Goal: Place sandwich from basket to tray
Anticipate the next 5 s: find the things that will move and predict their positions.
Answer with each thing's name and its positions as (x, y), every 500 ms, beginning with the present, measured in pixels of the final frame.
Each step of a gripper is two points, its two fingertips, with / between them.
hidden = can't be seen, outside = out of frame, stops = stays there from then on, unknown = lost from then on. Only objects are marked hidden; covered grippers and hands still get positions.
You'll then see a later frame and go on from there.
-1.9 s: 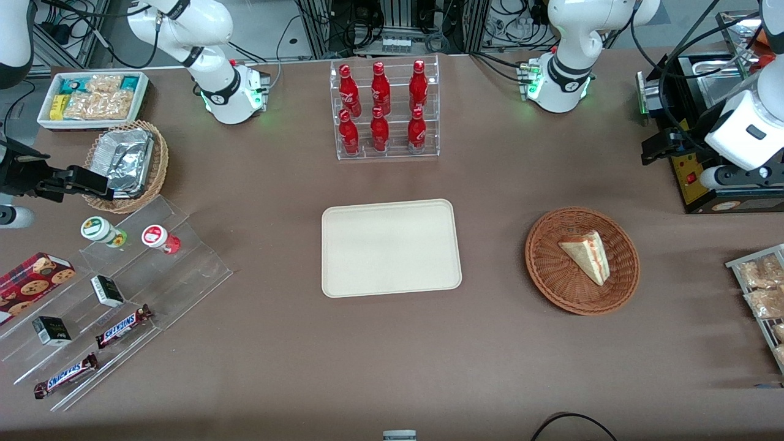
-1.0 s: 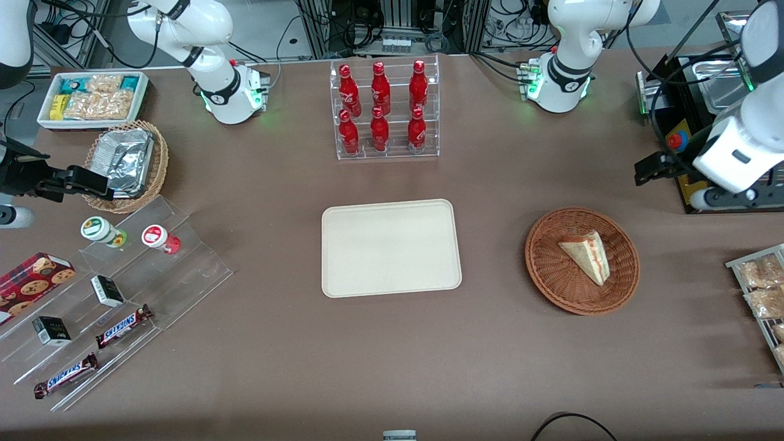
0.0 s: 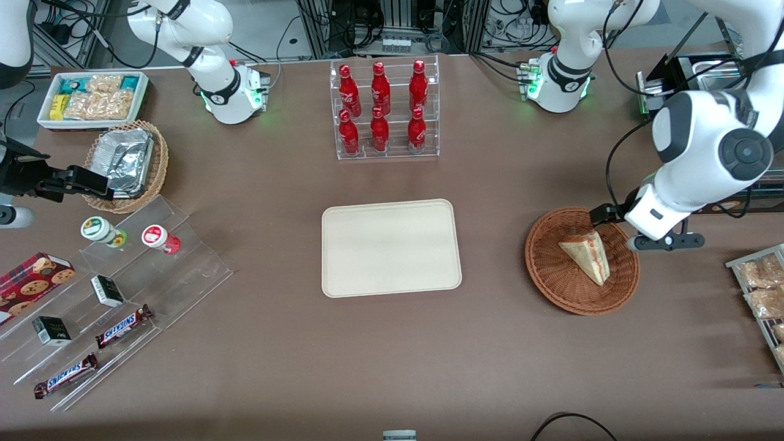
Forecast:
triangular sandwich: (588, 256) (588, 256) (588, 256) (588, 256) (588, 256) (588, 256) (588, 257) (590, 250) (562, 252) (508, 252) (452, 252)
gripper: (595, 224)/(634, 222) (586, 235)/(622, 233) (590, 244)/(620, 229) (589, 253)/(615, 234) (583, 256)/(608, 237) (573, 257)/(597, 238) (575, 253)/(590, 241) (584, 241)/(592, 236) (560, 238)/(565, 236) (502, 236)/(508, 235) (436, 235)/(442, 234)

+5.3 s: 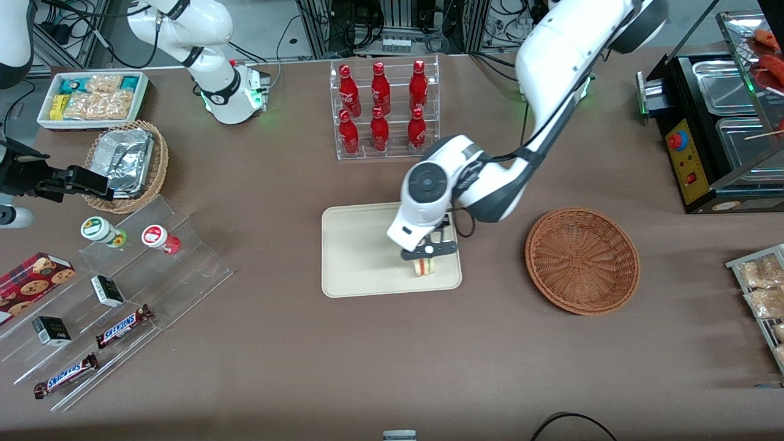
triangular sandwich: (423, 252) (401, 250) stops
gripper: (418, 233)/(423, 232) (396, 232)/(402, 231) (391, 233)/(396, 232) (394, 235)/(399, 234) (387, 237)/(405, 232) (377, 239)/(409, 232) (383, 237)/(419, 228) (431, 249)/(471, 240) (498, 241)/(540, 239) (559, 220)/(604, 224) (590, 202)/(636, 206)

